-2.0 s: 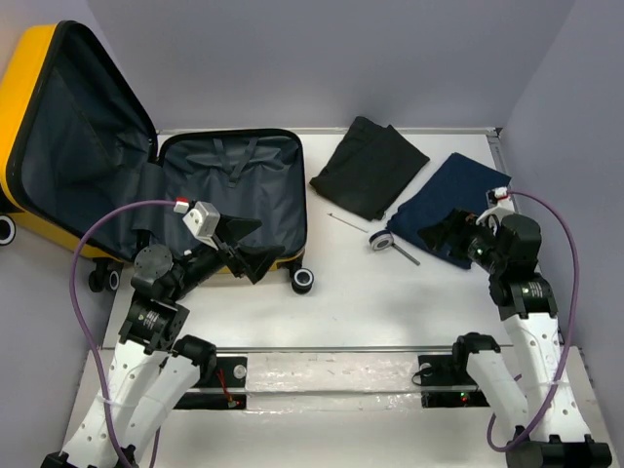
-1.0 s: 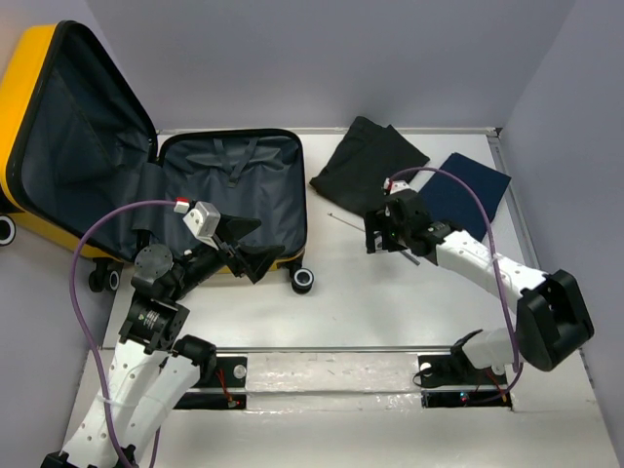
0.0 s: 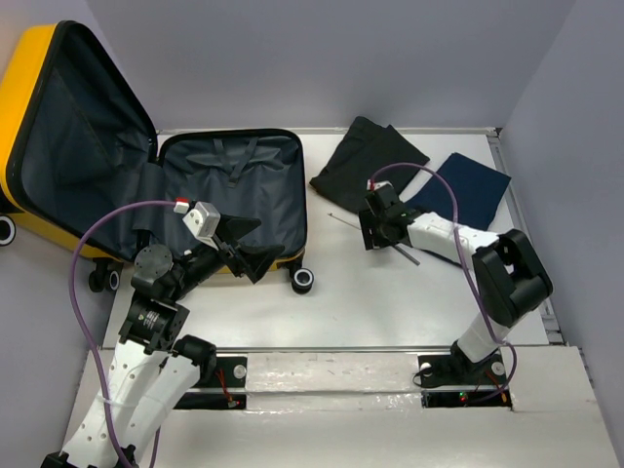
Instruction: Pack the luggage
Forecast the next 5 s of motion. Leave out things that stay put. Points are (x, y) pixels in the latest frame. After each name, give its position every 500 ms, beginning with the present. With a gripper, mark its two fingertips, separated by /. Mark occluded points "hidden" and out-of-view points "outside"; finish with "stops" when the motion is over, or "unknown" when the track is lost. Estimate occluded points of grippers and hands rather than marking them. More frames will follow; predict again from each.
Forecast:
small round blue jar: (381, 240) hidden hidden (233, 223) stops
thin white makeup brush: (348, 222) (348, 222) (348, 222) (348, 222) (348, 222) (348, 222) (339, 221) (314, 219) (290, 217) (276, 215) (276, 215)
robot's left gripper: (262, 220)/(284, 243) (249, 215)/(275, 233) (235, 214)/(264, 225) (240, 216)/(268, 226) (255, 221)/(280, 237) (256, 221)/(280, 238) (256, 222)/(280, 238) (254, 221)/(279, 238) (250, 219)/(276, 234) (254, 221)/(279, 239) (256, 223)/(281, 240)
robot's right gripper: (371, 242)/(392, 237) (307, 181)/(328, 173) (247, 205)/(271, 193) (347, 178)/(353, 176) (344, 215)/(356, 209) (341, 222)/(350, 217) (342, 226)/(343, 225) (351, 219)/(351, 219) (276, 177)/(298, 170) (398, 228)/(411, 230) (392, 241)/(408, 242)

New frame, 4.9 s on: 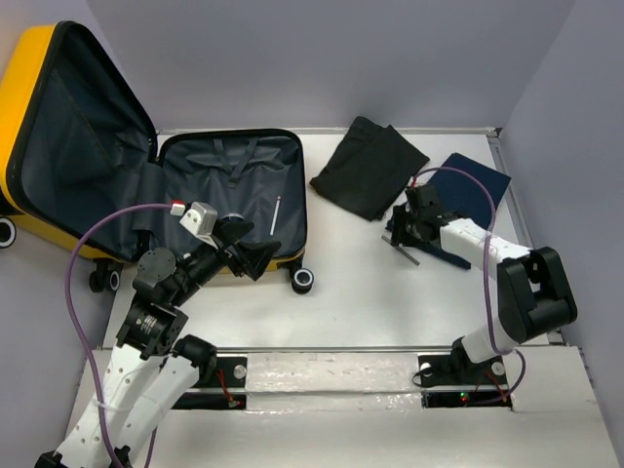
grey cosmetic pencil: (401, 250) (388, 254) (339, 228) (281, 219) (269, 225) (271, 226) (271, 226) (271, 226) hidden (271, 226) (271, 226)
folded navy garment: (450, 210) (450, 210) (450, 210) (450, 210) (450, 210) (449, 211) (442, 225) (434, 238) stops
robot's left gripper: (255, 223)/(281, 240) (256, 223)/(281, 240) (253, 222)/(279, 238) (231, 219)/(261, 229) (248, 223)/(275, 236) (251, 225)/(277, 239) (250, 224)/(277, 239) (254, 225)/(280, 240) (328, 233)/(342, 240) (385, 221)/(411, 226) (394, 222)/(419, 226)
robot's right gripper: (393, 240)/(409, 241) (386, 251)/(395, 251) (366, 241)/(367, 241) (265, 189)/(287, 187) (453, 205)/(471, 225) (427, 190)/(427, 190) (403, 228)/(403, 228) (394, 259)/(404, 262) (423, 210)/(445, 218) (464, 202)/(493, 218) (445, 211)/(475, 222)

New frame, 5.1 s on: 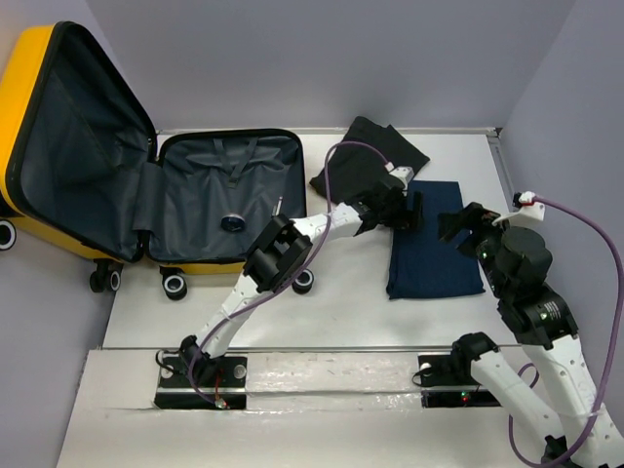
folded navy garment: (433, 241) (443, 245) (444, 252) (406, 203) (274, 178) (239, 189) (235, 189) stops
folded black garment: (370, 169) (370, 169) (370, 169) (370, 169) (370, 169) (370, 169) (370, 169) (370, 169) (379, 184) (414, 208) (421, 213)
robot's left gripper: (399, 221)/(423, 225) (421, 225)/(423, 225) (423, 228)/(426, 229) (399, 185)/(402, 186) (233, 143)/(237, 142) (194, 183)/(214, 173) (179, 177)/(207, 161) (198, 177)/(223, 162) (277, 154)/(307, 149) (365, 187)/(394, 192) (400, 175)/(424, 180)
robot's right gripper: (442, 212)/(472, 222) (438, 217)/(467, 225) (444, 216)/(474, 224) (451, 216)/(481, 225) (448, 220)/(478, 228) (421, 224)/(449, 231) (384, 215)/(411, 224) (375, 199)/(395, 209) (399, 217)/(399, 217) (439, 224)/(461, 241) (454, 215)/(468, 225)

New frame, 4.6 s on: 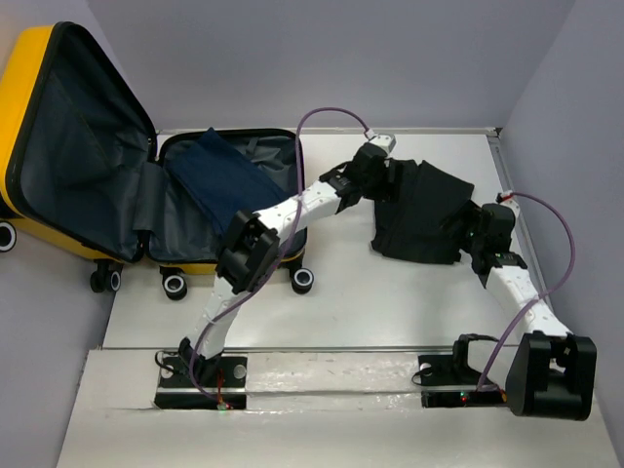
folded black garment: (421, 213) (421, 213) (422, 213) (423, 213) (424, 214) (424, 215) (415, 210) (391, 204) (391, 204) (392, 205) (395, 209)
robot's left gripper: (375, 187)/(402, 192) (400, 177)/(424, 182) (403, 190)/(422, 194) (415, 189)/(427, 192) (417, 195)/(422, 195) (419, 195)/(419, 195) (417, 180)/(417, 180) (361, 182)/(380, 178) (370, 178)/(390, 178) (368, 183)/(389, 185) (387, 195)/(388, 195)
robot's right gripper: (444, 221)/(465, 237) (453, 214)/(466, 223) (445, 216)/(458, 224) (443, 216)/(457, 224) (444, 216)/(457, 224) (444, 216)/(457, 225) (445, 219)/(458, 227) (437, 224)/(456, 237) (426, 229)/(446, 243) (422, 228)/(441, 243) (421, 219)/(439, 234)

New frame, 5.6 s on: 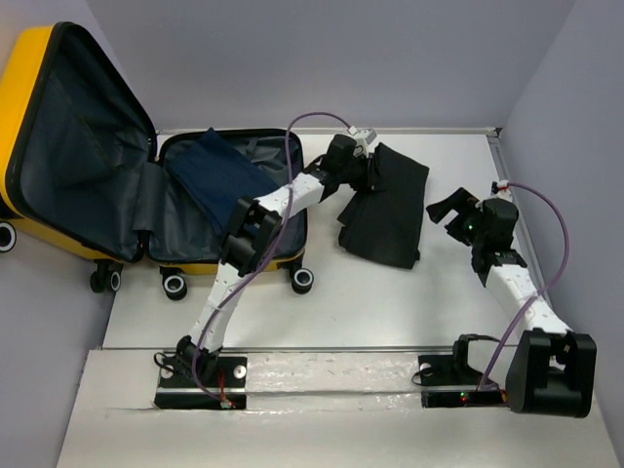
folded black garment: (385, 206) (371, 199) (366, 199) (351, 179) (272, 166) (223, 192) (221, 195) stops
robot's left gripper: (382, 185)/(385, 185) (373, 180)/(376, 180) (367, 182)/(370, 182) (358, 157)/(361, 157) (240, 144)/(244, 143) (185, 184)/(208, 171) (173, 206)/(200, 191) (167, 167)/(193, 153) (93, 248)/(120, 214) (80, 252)/(99, 228) (83, 229)/(83, 229)
robot's right gripper: (427, 207)/(448, 221) (398, 201)/(412, 215) (385, 205)/(385, 206) (380, 175)/(382, 176) (282, 153)/(285, 154) (267, 177)/(289, 178) (290, 174)/(316, 171) (320, 182)/(320, 181) (344, 208)/(349, 206) (354, 217)/(360, 215) (352, 220)/(358, 218)

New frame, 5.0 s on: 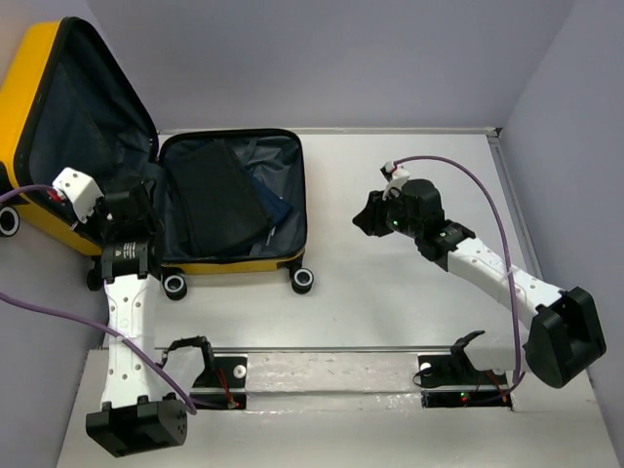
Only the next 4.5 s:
yellow Pikachu suitcase: (149, 164) (200, 169) (220, 185) (222, 189) (222, 189) (222, 189) (265, 188) (317, 189) (324, 189) (324, 189)
robot's left gripper: (83, 229)/(83, 229) (183, 203)/(183, 203) (242, 209)/(280, 225) (207, 144)/(213, 143) (126, 163)/(126, 163) (123, 188)/(123, 188) (173, 189)/(173, 189) (230, 176)/(235, 174) (232, 105)/(255, 92) (242, 103)/(262, 93)
robot's right gripper: (352, 220)/(358, 218) (352, 222)/(358, 220) (360, 218)/(366, 217) (364, 215)/(365, 215) (369, 221)/(369, 221) (367, 219)/(367, 219) (375, 219)/(375, 219) (416, 216)/(417, 216) (386, 227)/(386, 227) (370, 254)/(371, 254)

